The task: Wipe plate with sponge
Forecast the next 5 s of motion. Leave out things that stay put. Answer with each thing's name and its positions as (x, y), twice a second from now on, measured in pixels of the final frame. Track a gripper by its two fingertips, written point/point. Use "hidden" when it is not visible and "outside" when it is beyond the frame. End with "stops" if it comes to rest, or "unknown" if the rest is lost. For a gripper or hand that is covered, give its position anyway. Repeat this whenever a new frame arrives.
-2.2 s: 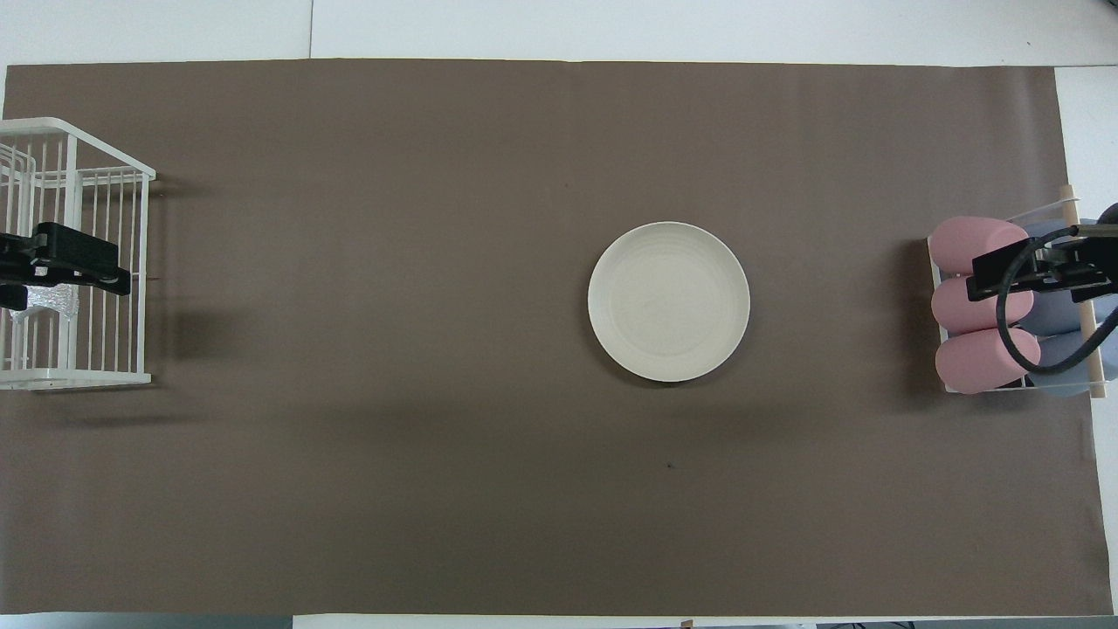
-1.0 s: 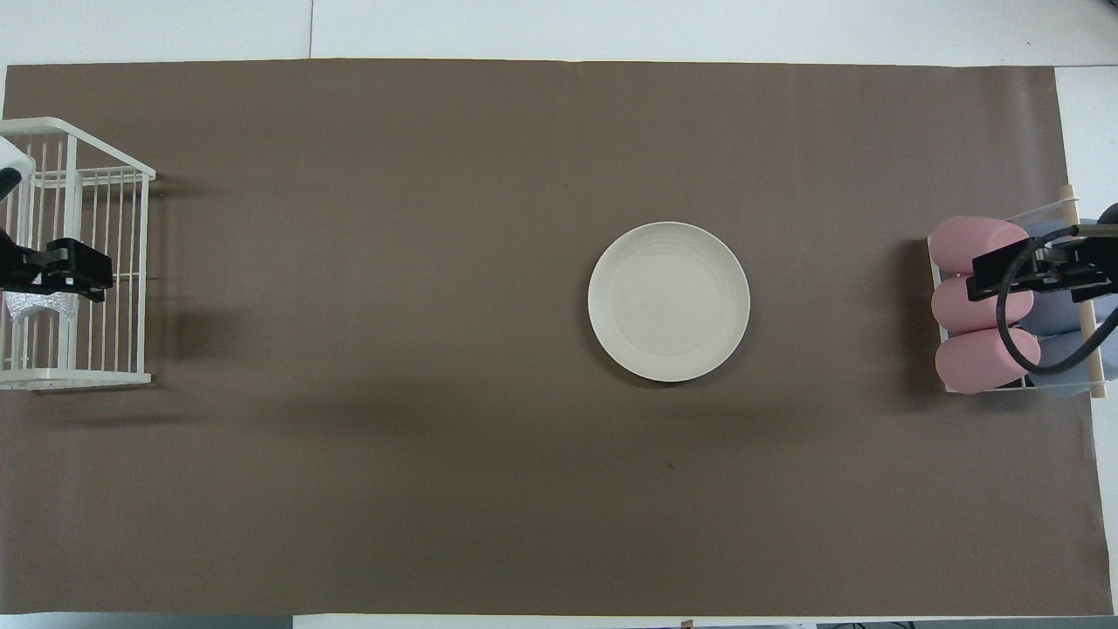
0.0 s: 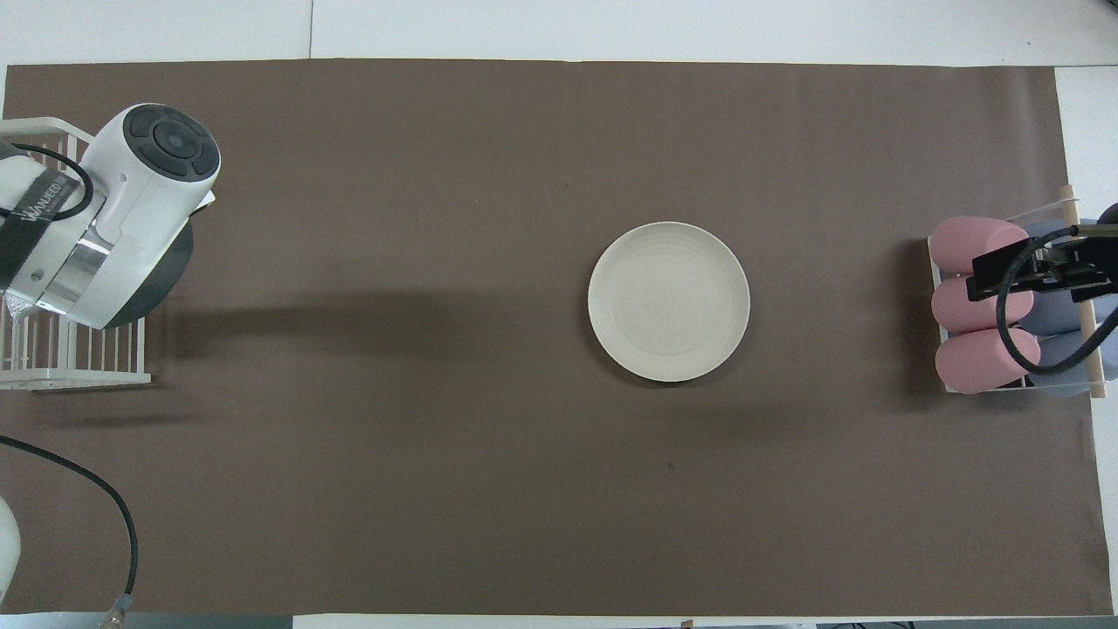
silver mesh sponge: (42, 295) (42, 295) (42, 295) (73, 292) (136, 288) (229, 272) (296, 266) (370, 330) (440, 408) (523, 435) (541, 438)
robot's left gripper: (113, 271)/(19, 253) (91, 278)/(27, 269) (61, 280)/(54, 279) (62, 274)/(57, 274) (126, 271)/(120, 272) (224, 250)/(219, 253) (283, 235)/(282, 239) (337, 317)/(337, 320) (406, 396)/(407, 397) (506, 424)/(506, 425) (511, 422)/(511, 423)
robot's right gripper: (1072, 288)/(973, 288) (1072, 288)/(973, 288) (1081, 289)/(983, 288) (1094, 292)/(996, 288) (1094, 294)/(995, 287) (1080, 305)/(982, 276) (1068, 315)/(974, 272) (948, 368)/(876, 291) (800, 423)/(760, 327) (741, 447)/(706, 346) (640, 484)/(618, 382)

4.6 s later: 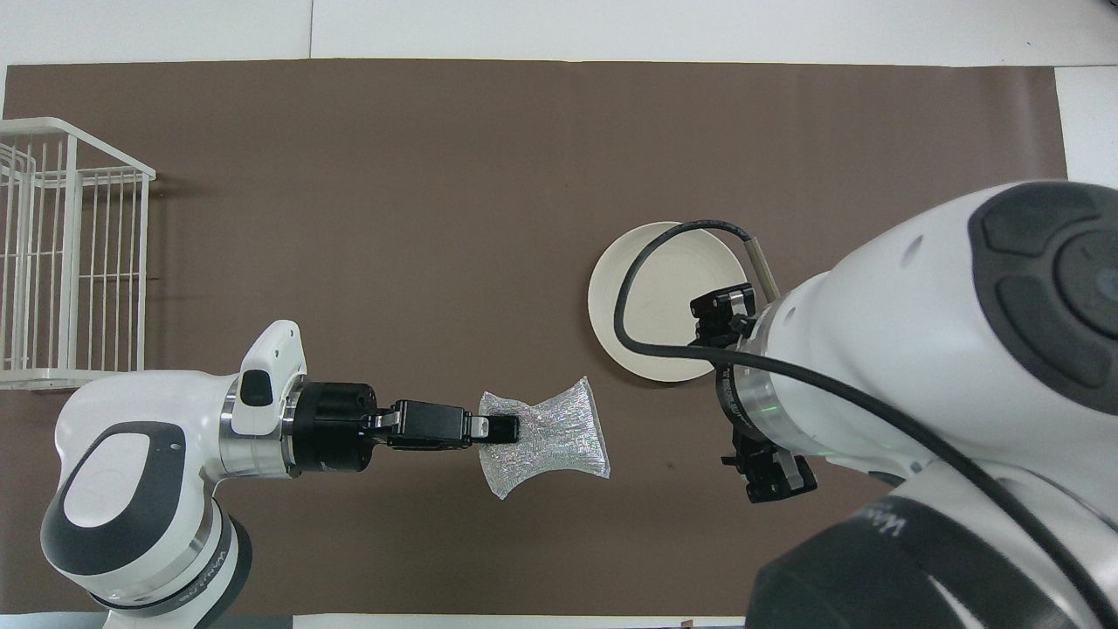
silver mesh sponge: (543, 439) (541, 437) (538, 440) (532, 444) (528, 446) (534, 440) (589, 394) (622, 330) (617, 329) (634, 324) (645, 321)
robot's left gripper: (512, 425)/(512, 426) (511, 422)/(511, 423) (511, 423)/(511, 424) (507, 428)/(508, 428) (506, 428)/(506, 428) (506, 429)/(508, 433) (486, 426)/(492, 442) (449, 415)/(442, 438) (406, 426)/(374, 441) (346, 421)/(296, 425) (306, 410)/(248, 416)
robot's right gripper: (730, 453)/(698, 351) (629, 493)/(608, 392) (569, 483)/(555, 384) (558, 468)/(547, 371) (546, 444)/(541, 415) (552, 442)/(550, 432) (613, 384)/(609, 375) (637, 319)/(634, 313) (634, 318)/(631, 312) (686, 296)/(683, 291) (653, 312)/(650, 306)

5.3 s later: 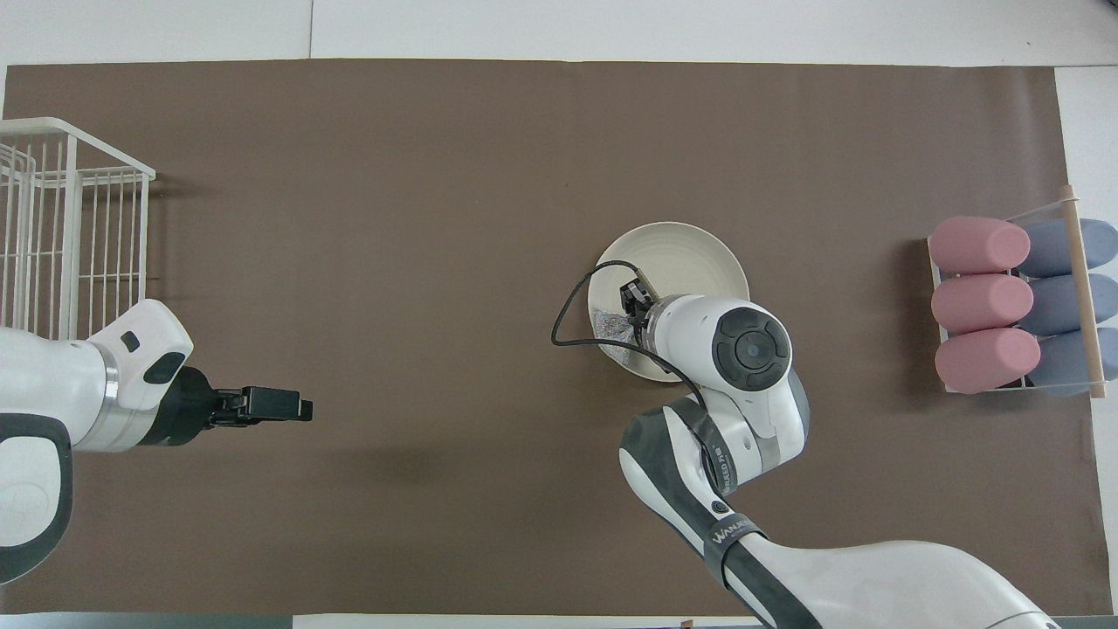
silver mesh sponge: (617, 332) (680, 311) (669, 315) (618, 334) (609, 342) (568, 377) (534, 405) (528, 409) (528, 407) (529, 406) (531, 397)
robot's left gripper: (305, 409)/(245, 416) (306, 406)/(246, 419) (306, 406)/(246, 419) (306, 405)/(246, 419) (311, 396)/(254, 412) (371, 358)/(341, 391) (405, 347)/(397, 390) (511, 380)/(490, 415) (520, 385)/(506, 408) (517, 396)/(515, 398) (511, 391)/(510, 394)
robot's right gripper: (633, 322)/(630, 316) (696, 292)/(692, 287) (677, 300)/(673, 295) (635, 321)/(632, 315) (639, 328)/(635, 320) (595, 377)/(592, 366) (558, 408)/(555, 397) (562, 403)/(559, 393) (562, 403)/(559, 392) (562, 400)/(560, 390) (601, 411)/(571, 343)

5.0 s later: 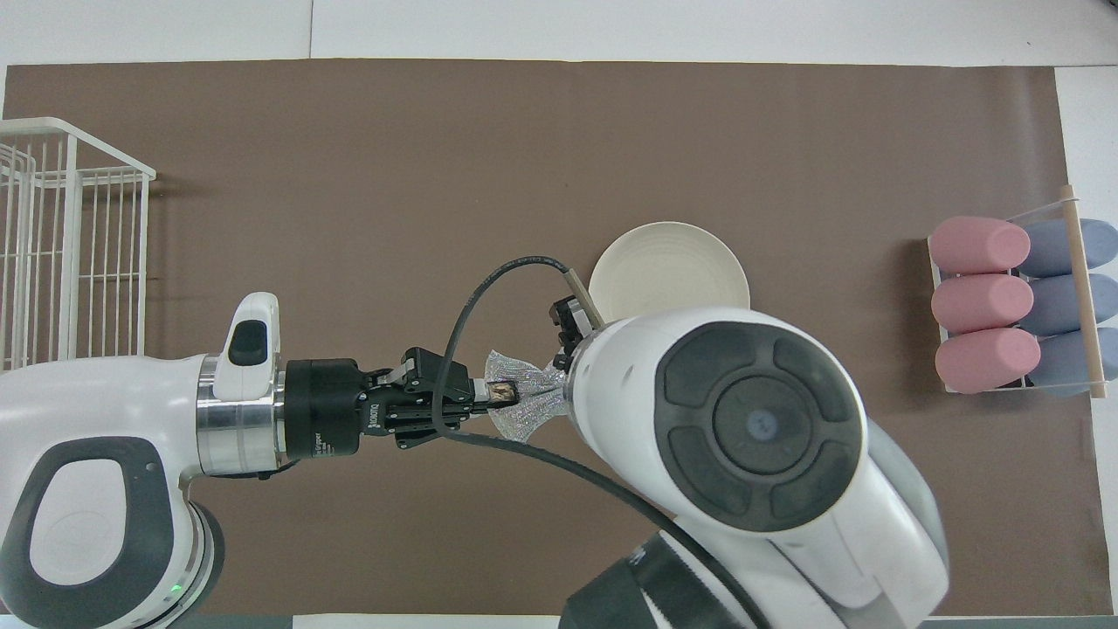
silver mesh sponge: (531, 397) (489, 403) (416, 413) (334, 424) (276, 409) hidden hidden hidden hidden hidden (42, 280)
robot's left gripper: (511, 390)/(509, 393) (463, 398)/(461, 400) (401, 408)/(398, 410) (326, 403)/(321, 404) (232, 384)/(227, 385) (105, 347)/(100, 348) (39, 288)/(33, 287) (52, 257)/(47, 256) (65, 260)/(61, 260) (94, 262)/(36, 255) (111, 261)/(27, 250)
robot's right gripper: (604, 410)/(572, 342) (752, 345)/(677, 288) (855, 305)/(766, 276) (979, 277)/(886, 264) (1082, 282)/(987, 280) (1097, 283)/(1003, 281) (1082, 288)/(990, 287) stops

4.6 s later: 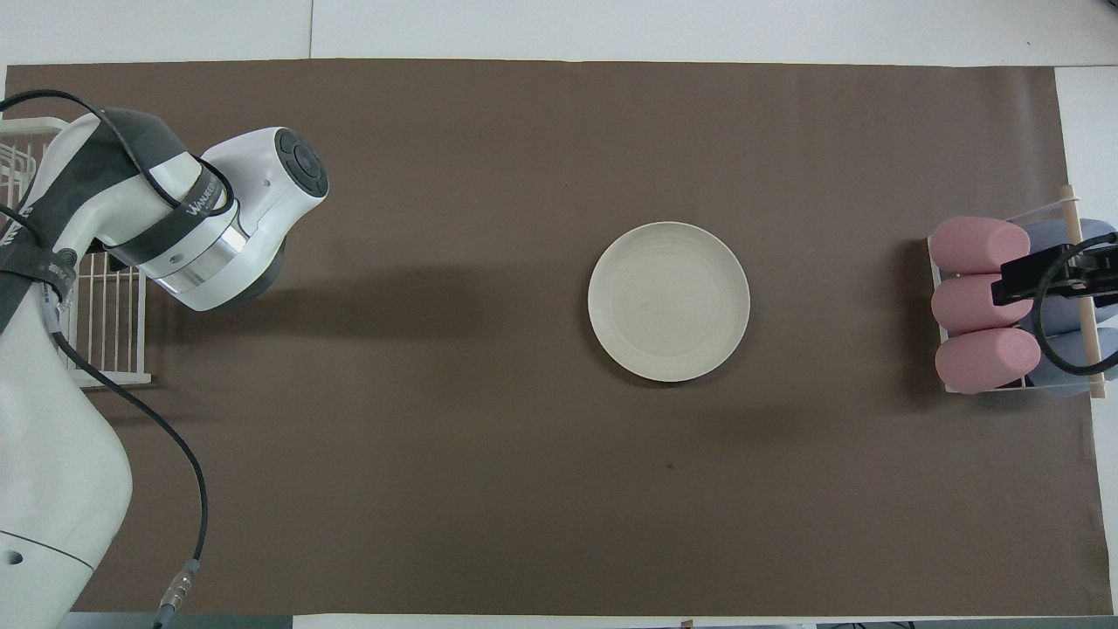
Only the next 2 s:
robot's left gripper: (105, 262)/(29, 252) (118, 262)/(33, 253) (128, 237)/(31, 256) (132, 255)/(32, 287) (97, 291)/outside

